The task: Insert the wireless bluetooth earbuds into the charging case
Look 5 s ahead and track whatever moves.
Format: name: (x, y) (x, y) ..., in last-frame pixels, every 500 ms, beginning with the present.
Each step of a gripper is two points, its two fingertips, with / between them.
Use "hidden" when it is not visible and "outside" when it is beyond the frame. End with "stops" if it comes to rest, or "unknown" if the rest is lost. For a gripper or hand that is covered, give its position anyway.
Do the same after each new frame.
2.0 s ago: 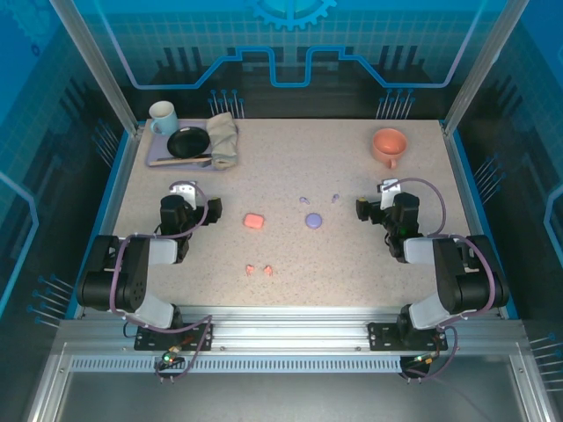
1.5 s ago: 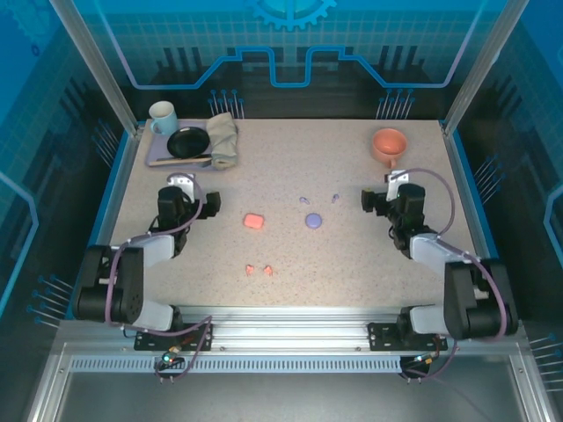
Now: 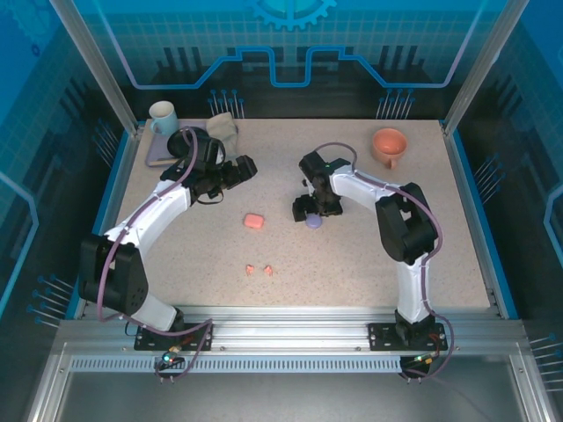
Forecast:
round purple charging case: (313, 221) (313, 221) (313, 221) (317, 226) (321, 232) (323, 235) (324, 235) (324, 235) (326, 235) stops
robot's left gripper: (226, 184)/(251, 170) (228, 185)/(253, 171) (229, 184)/(254, 170) (233, 183)/(257, 169) (242, 187)/(263, 170) (249, 197)/(270, 180) (256, 212)/(276, 194) (264, 222)/(285, 205) (276, 234)/(297, 219) (298, 242)/(316, 235) (310, 241)/(324, 237)
robot's right gripper: (301, 219)/(326, 216) (304, 224)/(325, 219) (304, 226)/(323, 220) (306, 227)/(322, 225) (315, 234)/(334, 240) (315, 234)/(335, 241) (316, 232)/(334, 239) (317, 232)/(333, 240) (319, 231)/(333, 240) stops

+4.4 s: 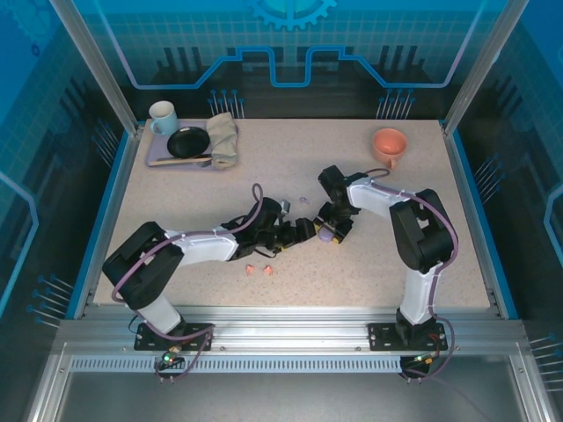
round purple charging case: (326, 234) (328, 233) (328, 232) (328, 231) (328, 231) (327, 230) (323, 228) (320, 225) (322, 222) (321, 221) (321, 211)
robot's left gripper: (295, 242)/(314, 233) (310, 241)/(324, 237) (315, 238)/(328, 234) (320, 234)/(329, 230) (320, 233)/(326, 229) (321, 231)/(325, 228) (321, 231)/(324, 229) (315, 229)/(318, 228) (317, 226)/(320, 225) (316, 223)/(319, 222) (318, 212)/(321, 211)
robot's right gripper: (320, 230)/(332, 239) (320, 229)/(332, 239) (320, 228)/(332, 238) (320, 226)/(331, 237) (319, 225)/(330, 235) (317, 222)/(331, 235) (333, 201)/(349, 217) (333, 214)/(350, 225) (330, 217)/(346, 227) stops

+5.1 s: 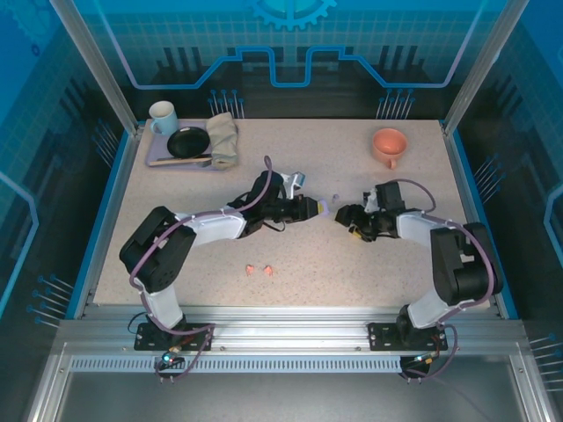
round purple charging case: (321, 208) (322, 206) (323, 203) (322, 202) (323, 203) (324, 203) (325, 204) (325, 204) (323, 221) (320, 251) (325, 255)
robot's left gripper: (317, 210)/(320, 209) (318, 207)/(321, 206) (319, 206)/(322, 205) (319, 205)/(321, 204) (319, 206)/(322, 205) (320, 204)/(323, 203) (320, 203)/(325, 200) (320, 202)/(329, 198) (320, 206)/(328, 203) (316, 212)/(323, 209) (297, 205)/(312, 199)
robot's right gripper: (336, 220)/(349, 230) (338, 207)/(343, 213) (331, 203)/(335, 207) (329, 203)/(332, 207) (328, 204)/(331, 207) (328, 203)/(330, 205) (329, 205)/(329, 205) (331, 207)/(331, 207) (331, 207)/(331, 207) (331, 212)/(331, 212) (318, 234)/(335, 238)

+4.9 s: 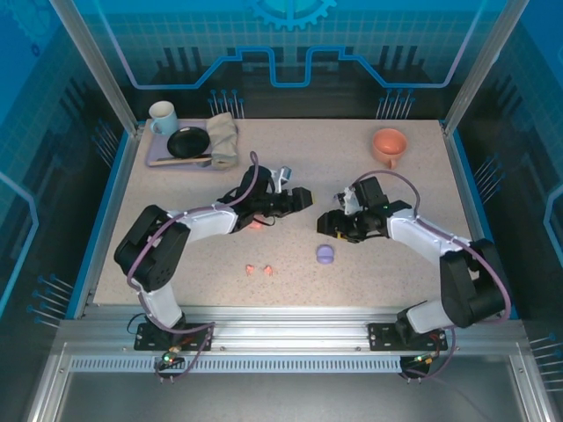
round purple charging case: (325, 255) (325, 255) (325, 255) (325, 256) (326, 244) (330, 222) (328, 206) (324, 201) (323, 201) stops
robot's left gripper: (300, 206)/(313, 200) (281, 206)/(299, 198) (273, 204)/(292, 195) (270, 206)/(288, 196) (270, 206)/(289, 196) (277, 208)/(293, 198) (300, 213)/(310, 207) (309, 205)/(317, 200) (312, 209)/(320, 205) stops
robot's right gripper: (318, 230)/(333, 235) (319, 252)/(344, 256) (313, 248)/(337, 252) (316, 251)/(332, 253) (318, 245)/(332, 248) (329, 211)/(339, 219) (323, 194)/(330, 204) (320, 193)/(326, 204) (318, 192)/(323, 203) (317, 193)/(322, 205) (312, 192)/(317, 204)

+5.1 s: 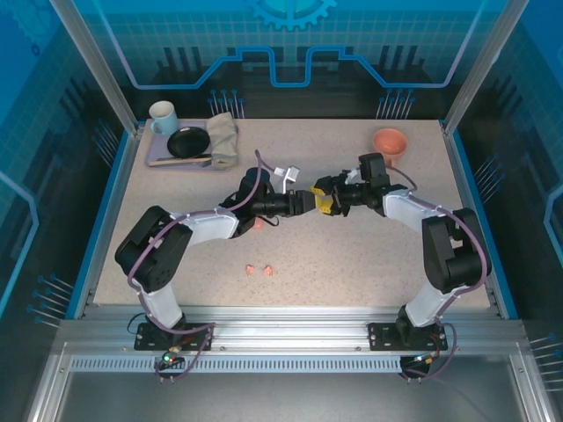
round purple charging case: (318, 199) (316, 196) (316, 195) (316, 194) hidden (301, 205) (300, 206) (300, 206) (299, 206) (299, 207) (300, 213)
robot's left gripper: (315, 205)/(321, 203) (314, 202)/(319, 201) (315, 201)/(318, 200) (316, 200)/(319, 199) (312, 199)/(318, 197) (288, 191)/(303, 188) (269, 201)/(292, 192) (246, 184)/(269, 169) (243, 184)/(265, 169) stops
robot's right gripper: (311, 192)/(315, 203) (309, 188)/(313, 200) (309, 187)/(313, 199) (311, 187)/(314, 195) (312, 188)/(315, 195) (319, 212)/(324, 218) (313, 210)/(328, 219) (293, 201)/(312, 205) (291, 203)/(309, 205) (290, 206)/(307, 207) (293, 212)/(306, 213)

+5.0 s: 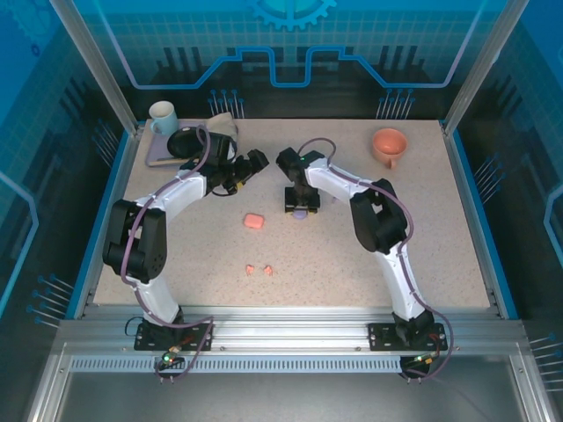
round purple charging case: (300, 213) (323, 245) (311, 247) (306, 245) (306, 246) (304, 250) (302, 251) (302, 251) (302, 251) (300, 251) (326, 240)
robot's left gripper: (245, 181)/(265, 165) (246, 184)/(266, 167) (247, 185)/(267, 168) (245, 189)/(266, 173) (246, 182)/(267, 166) (246, 183)/(268, 168) (245, 185)/(267, 169) (244, 183)/(266, 168) (244, 183)/(266, 168) (244, 183)/(266, 168) (257, 195)/(278, 182)
robot's right gripper: (293, 212)/(306, 212) (320, 245)/(335, 247) (293, 249)/(314, 252) (302, 232)/(325, 228) (295, 245)/(314, 234) (293, 256)/(311, 247) (291, 246)/(314, 239) (289, 252)/(311, 246) (292, 253)/(310, 248) (294, 251)/(308, 249) (321, 236)/(334, 240)

